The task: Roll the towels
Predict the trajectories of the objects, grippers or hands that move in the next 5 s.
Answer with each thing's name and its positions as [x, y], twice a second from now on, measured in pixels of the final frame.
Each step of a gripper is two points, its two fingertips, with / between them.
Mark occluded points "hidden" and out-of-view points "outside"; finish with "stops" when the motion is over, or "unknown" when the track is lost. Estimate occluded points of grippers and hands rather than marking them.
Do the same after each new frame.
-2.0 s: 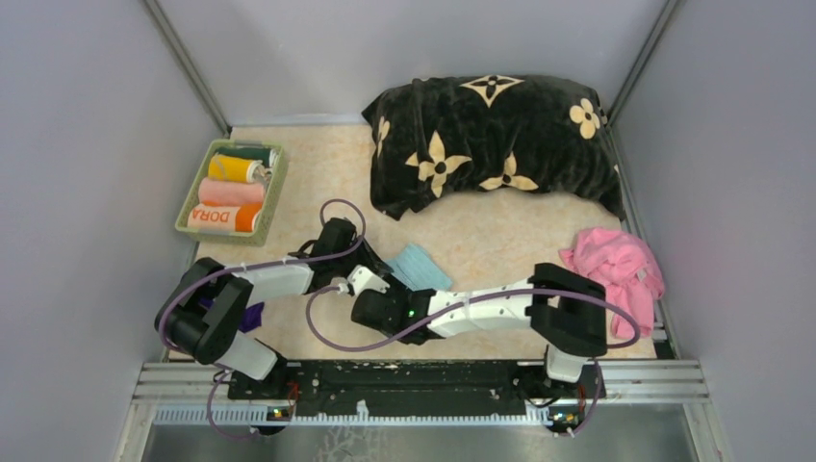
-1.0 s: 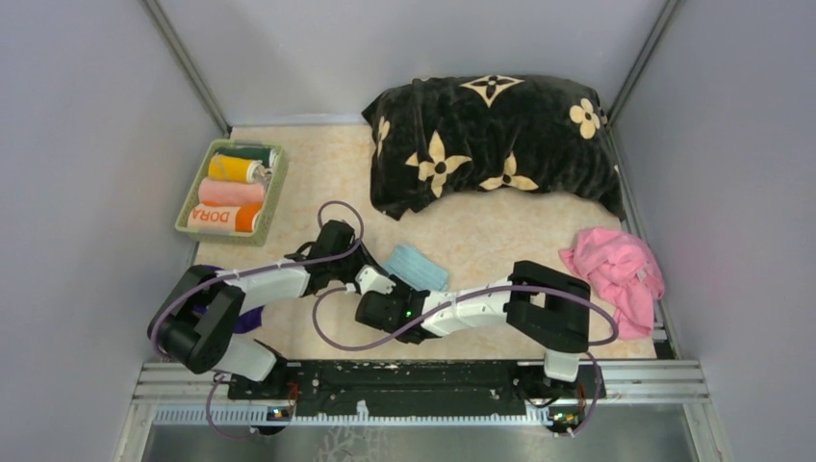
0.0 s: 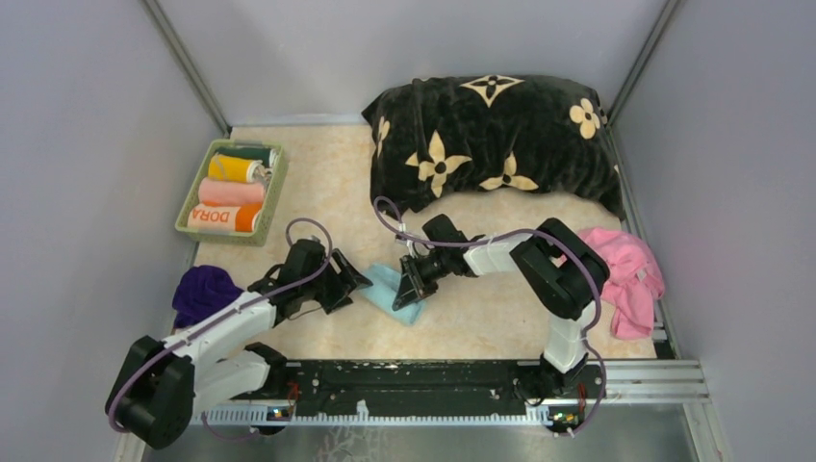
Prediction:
light blue towel: [391, 294] [391, 294] [393, 293] [391, 291] [390, 292] [385, 289] [383, 288] [384, 288] [384, 284] [339, 218] [254, 179]
robot's left gripper: [353, 299]/[371, 283] [367, 291]/[379, 279] [368, 290]/[380, 279] [368, 288]/[381, 277] [356, 291]/[373, 275] [361, 305]/[374, 286] [376, 297]/[384, 282] [381, 294]/[387, 283] [381, 283]/[385, 276] [335, 218]/[338, 210] [248, 183]/[249, 175]
robot's right gripper: [396, 309]/[397, 308] [396, 305]/[403, 303] [396, 310]/[410, 292] [398, 316]/[407, 297] [395, 310]/[401, 302] [384, 309]/[390, 304] [383, 308]/[388, 305] [384, 308]/[389, 305] [392, 302]/[404, 296] [416, 266]/[441, 251] [428, 265]/[456, 250]

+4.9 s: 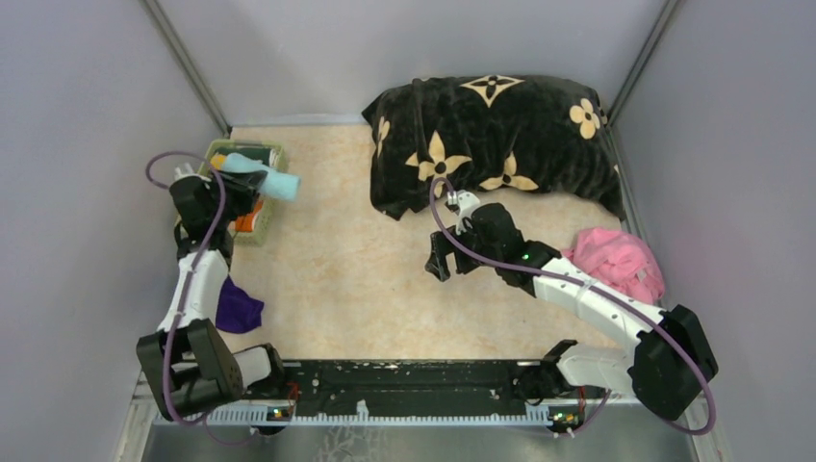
light blue towel: [261, 177] [225, 186] [226, 196] [226, 200] stops
purple towel: [218, 300] [218, 300] [218, 300] [218, 300] [218, 300] [218, 300] [221, 301] [261, 288] [355, 277] [406, 261] [408, 260]
robot's left gripper: [263, 182]/[264, 173] [226, 189]/[226, 181] [227, 200]/[227, 192] [221, 210]/[224, 195] [216, 215]/[222, 190] [195, 217]/[206, 186] [223, 294]/[232, 261] [251, 284]/[255, 264] [363, 292]/[375, 273] [424, 241]/[446, 230] [374, 274]/[394, 266]
robot's right gripper: [427, 265]/[454, 251] [428, 264]/[456, 249] [428, 264]/[456, 249] [429, 265]/[457, 250] [430, 266]/[458, 251] [430, 263]/[458, 248] [432, 262]/[460, 247] [433, 261]/[460, 246] [434, 261]/[462, 246] [439, 262]/[466, 249] [428, 275]/[441, 269]

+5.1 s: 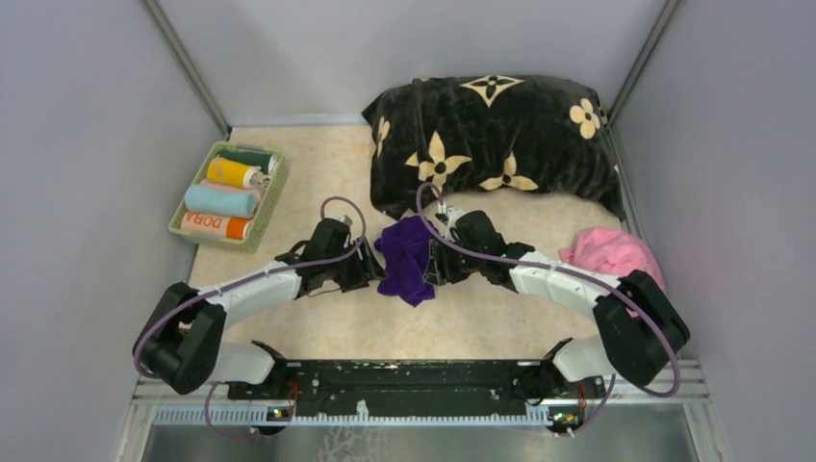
purple towel: [408, 260] [408, 260] [405, 258] [384, 251] [360, 198] [374, 154] [407, 218] stops
robot's left gripper: [370, 282]/[387, 275] [382, 285]/[395, 279] [384, 284]/[384, 284] [331, 229]/[331, 229] [300, 133]/[300, 133] [409, 103]/[410, 103] [401, 170]/[421, 175] [321, 219]/[338, 207] [317, 222]/[329, 208] [327, 211]/[329, 208] [312, 200]/[312, 200]
robot's right gripper: [423, 278]/[435, 274] [416, 283]/[425, 282] [425, 279]/[426, 279] [477, 224]/[478, 224] [470, 186]/[474, 185] [467, 205]/[486, 203] [475, 220]/[498, 218] [465, 239]/[487, 236] stops

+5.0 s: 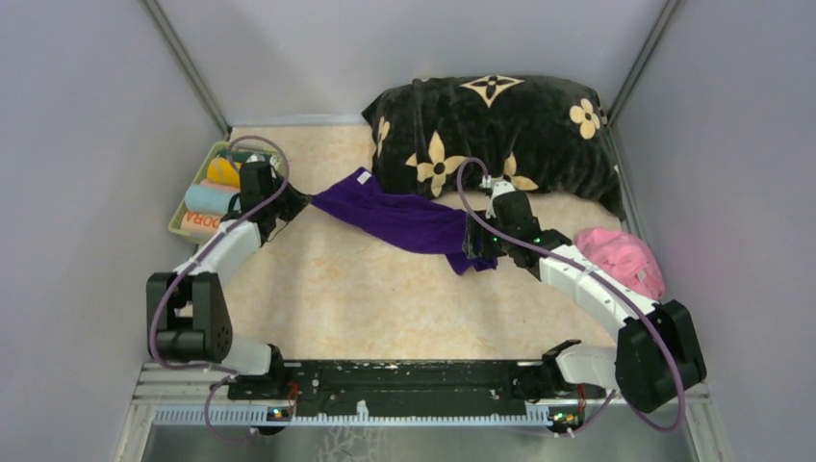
purple towel: [404, 222] [395, 225] [395, 225] [402, 217] [395, 181] [408, 242] [413, 271] [413, 271] [413, 271] [418, 274] [414, 278]
robot's left gripper: [308, 198]/[308, 198] [290, 198]/[290, 198] [287, 199]/[287, 199] [274, 160]/[274, 160] [267, 142]/[267, 142] [301, 270]/[305, 266] [296, 272]/[309, 260] [332, 261]/[348, 251] [336, 278]/[352, 268] [322, 287]/[339, 274] [317, 260]/[337, 248]
robot's right gripper: [465, 245]/[487, 242] [478, 262]/[495, 262] [481, 267]/[493, 267] [507, 215]/[507, 215] [547, 171]/[549, 171] [523, 267]/[530, 269] [512, 269]/[530, 274] [490, 243]/[509, 248] [503, 240]/[520, 249] [509, 218]/[526, 229] [498, 229]/[518, 235]

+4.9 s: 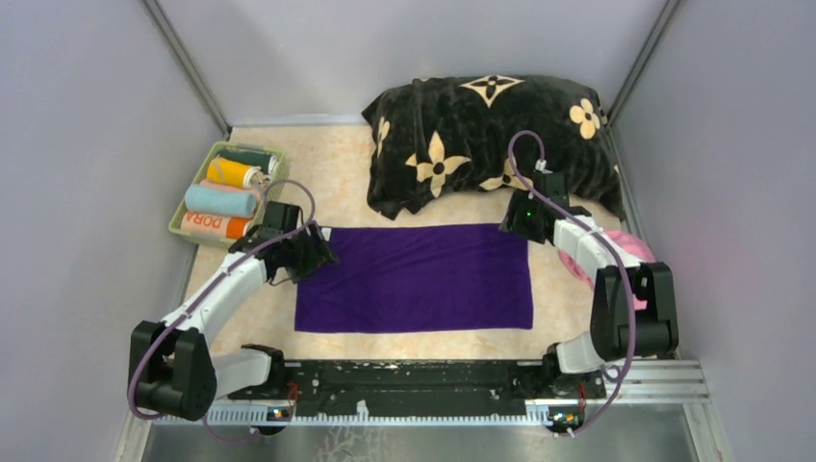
robot's left gripper: [317, 273]/[337, 261] [323, 259]/[343, 248] [310, 262]/[330, 249] [295, 223]/[314, 221] [299, 228]/[309, 229] [306, 229]/[312, 230] [310, 229]/[310, 229] [303, 218]/[303, 218] stops
robot's right gripper: [502, 228]/[521, 234] [497, 267]/[518, 274] [503, 283]/[524, 292] [499, 245]/[520, 251] [496, 244]/[516, 249] [496, 245]/[517, 249] [496, 245]/[517, 249] [496, 230]/[517, 232] [507, 223]/[521, 219] [513, 220]/[521, 216] [507, 224]/[512, 221]

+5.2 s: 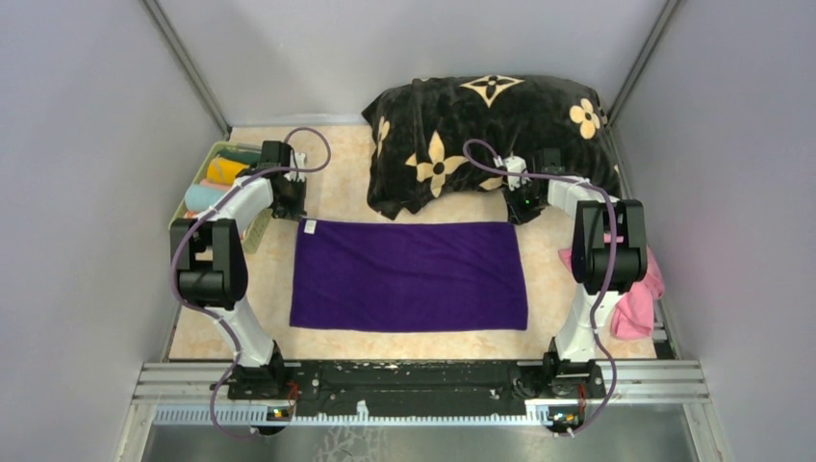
purple towel: [408, 276] [404, 270] [401, 265] [400, 264] [400, 264] [400, 264] [403, 262] [408, 257] stops
robot's left gripper: [300, 219]/[300, 219] [297, 213]/[297, 213] [296, 202]/[296, 202] [298, 207]/[298, 207] [298, 208]/[298, 208] [298, 208]/[298, 208] [300, 208]/[300, 208] [297, 210]/[297, 210] [299, 212]/[299, 212] [300, 194]/[300, 194] [296, 209]/[296, 209]
robot's right gripper: [509, 223]/[511, 221] [527, 204]/[528, 204] [523, 194]/[528, 191] [505, 217]/[511, 213] [503, 218]/[508, 215] [507, 218]/[508, 217] [512, 206]/[513, 206] [522, 198]/[523, 197] [524, 196]/[524, 195] [528, 189]/[528, 189] [533, 203]/[534, 202]

